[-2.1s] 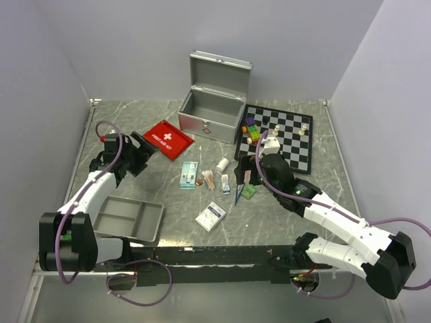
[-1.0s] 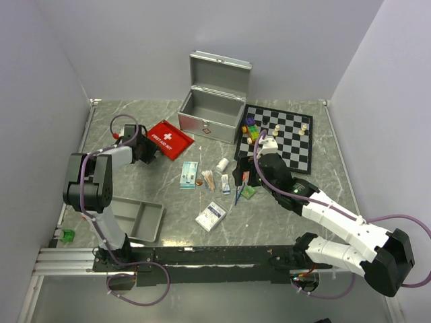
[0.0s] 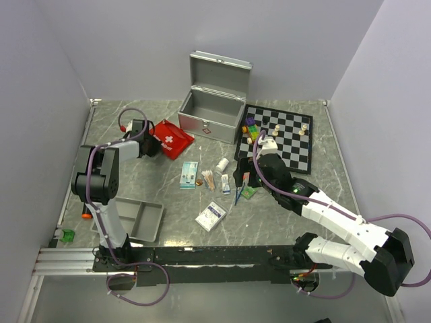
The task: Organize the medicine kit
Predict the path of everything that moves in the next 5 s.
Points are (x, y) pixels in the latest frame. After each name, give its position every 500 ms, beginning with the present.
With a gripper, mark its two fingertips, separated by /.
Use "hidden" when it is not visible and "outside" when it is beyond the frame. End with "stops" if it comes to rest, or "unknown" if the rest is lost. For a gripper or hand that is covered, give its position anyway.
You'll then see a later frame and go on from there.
red first aid pouch: (170, 139) (164, 141) (178, 140) (194, 149) (203, 151) (212, 154) (211, 164) (203, 183) (208, 192) (213, 199) (213, 198)
robot's left gripper: (162, 148)/(162, 148) (158, 140)/(158, 140) (170, 144)/(170, 144) (181, 156)/(181, 156) (181, 157)/(181, 157) (178, 153)/(182, 155) (156, 125)/(169, 119) (184, 118)/(188, 131) (204, 156)/(203, 175) (214, 177)/(215, 190) (213, 176)/(215, 191)
robot's right gripper: (235, 174)/(256, 171) (231, 170)/(252, 166) (223, 158)/(234, 159) (217, 159)/(222, 161) (217, 160)/(217, 161) (221, 168)/(221, 168) (219, 162)/(219, 162) (225, 197)/(225, 197) (231, 198)/(231, 198) stops

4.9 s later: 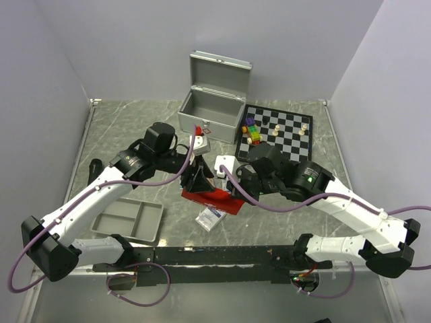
red first aid pouch: (213, 199) (213, 197) (215, 198) (209, 187) (196, 159) (179, 148) (180, 148) (182, 148) (184, 151) (181, 152) (178, 153)
robot's left gripper: (213, 177)/(214, 190) (215, 184)/(216, 193) (217, 193)/(217, 193) (216, 185)/(216, 185) (196, 145)/(196, 145) (176, 148)/(176, 148) (176, 148)/(176, 148) (177, 148)/(177, 148) (174, 148)/(174, 148) (172, 150)/(172, 150) (169, 153)/(169, 153)
robot's right gripper: (230, 196)/(230, 196) (231, 196)/(231, 196) (232, 196)/(232, 196) (228, 196)/(234, 179) (231, 159)/(251, 152) (203, 151)/(217, 152) (188, 148)/(200, 149) (186, 153)/(197, 153) (193, 155)/(204, 156) (212, 160)/(228, 159) (242, 184)/(261, 185)

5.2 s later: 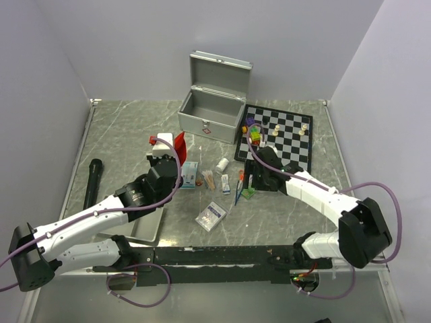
red first aid pouch: (177, 154) (177, 154) (177, 154) (177, 154) (178, 155) (182, 157) (189, 160) (195, 160) stops
small green box: (249, 192) (249, 192) (249, 192) (249, 192) (248, 189) (238, 179) (218, 165) (204, 154) (201, 155) (202, 160) (201, 161)
robot's left gripper: (168, 153)/(168, 153) (168, 154)/(168, 154) (168, 154)/(168, 154) (168, 154)/(168, 154) (169, 154)/(169, 154) (171, 154)/(171, 154) (183, 154)/(183, 154) (191, 152)/(191, 152) stops
robot's right gripper: (244, 185)/(263, 187) (243, 191)/(258, 193) (241, 190)/(256, 191) (244, 188)/(254, 188) (247, 189)/(254, 189) (245, 181)/(252, 181) (215, 160)/(221, 161) (202, 150)/(206, 152) (199, 151)/(203, 153) (197, 154)/(208, 158) (197, 152)/(209, 155)

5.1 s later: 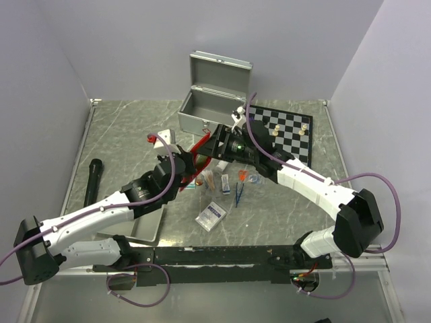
red first aid pouch: (195, 160) (193, 160) (186, 164) (178, 169) (179, 169) (180, 169) (184, 169) (192, 167) (196, 164) (196, 164) (190, 166)
blue tweezers: (238, 194) (238, 194) (238, 194) (238, 194) (239, 194) (242, 193) (228, 179) (208, 166) (200, 167) (198, 166) hidden
robot's left gripper: (191, 153)/(191, 153) (188, 152)/(188, 152) (174, 159)/(174, 159) (173, 162)/(173, 162) (173, 161)/(173, 161) (174, 161)/(174, 161) (178, 162)/(178, 162) (187, 158)/(187, 158) (191, 156)/(191, 156) stops
robot's right gripper: (196, 150)/(208, 154) (209, 149)/(223, 150) (239, 189)/(252, 190) (236, 192)/(249, 193) (238, 195)/(246, 194) (243, 197)/(244, 197) (230, 181)/(231, 181) (204, 165)/(205, 165) (198, 166)/(198, 166) (199, 159)/(199, 159) (196, 152)/(205, 159)

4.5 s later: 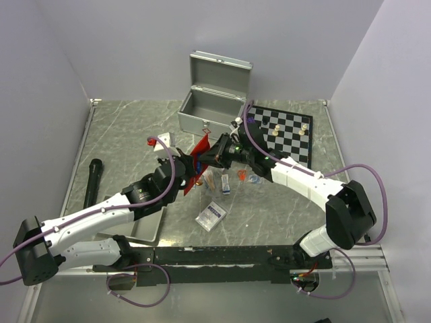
red first aid pouch: (196, 164) (191, 166) (185, 169) (181, 173) (178, 178) (178, 178) (179, 179) (180, 177) (190, 172) (194, 171) (196, 171)
orange-handled scissors: (242, 179) (242, 179) (242, 179) (242, 179) (242, 179) (242, 179) (244, 179) (238, 172) (216, 171) (205, 168) (201, 166)
robot's left gripper: (192, 156)/(192, 156) (191, 156)/(191, 156) (182, 158)/(182, 158) (173, 166)/(173, 166) (172, 169)/(172, 169) (173, 169)/(173, 169) (174, 169)/(174, 169) (175, 168)/(175, 168) (183, 163)/(183, 163) (188, 163)/(188, 163) (189, 162)/(189, 162)
robot's right gripper: (199, 159)/(199, 160) (197, 153)/(206, 160) (223, 164)/(235, 165) (240, 178)/(248, 179) (239, 171)/(244, 171) (241, 173)/(246, 173) (245, 173)/(245, 173) (238, 166)/(238, 166) (217, 164)/(217, 164) (201, 159)/(201, 159) (199, 159)/(199, 159)

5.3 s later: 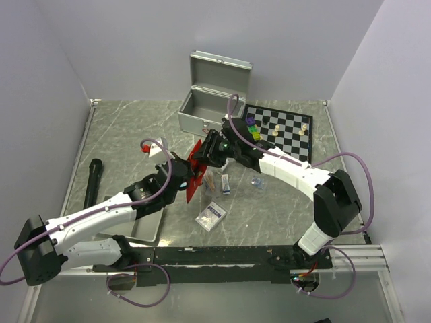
red first aid pouch: (196, 171) (190, 173) (191, 170) (192, 168) (189, 167) (179, 169) (194, 175) (199, 175) stops
robot's left gripper: (189, 162)/(189, 162) (185, 161)/(185, 161) (180, 166)/(180, 166) (182, 162)/(182, 162) (190, 162)/(190, 162) (172, 162)/(172, 162) (189, 165)/(189, 165) (201, 169)/(201, 169) (203, 167)/(203, 167) (202, 167)/(202, 167) (199, 167)/(199, 167)
robot's right gripper: (192, 157)/(200, 162) (198, 161)/(207, 164) (219, 158)/(229, 158) (222, 172)/(231, 171) (207, 163)/(216, 161) (223, 181)/(233, 179) (213, 178)/(223, 172) (213, 167)/(221, 162) (213, 174)/(221, 168) (211, 182)/(218, 176) (218, 175)/(218, 175)

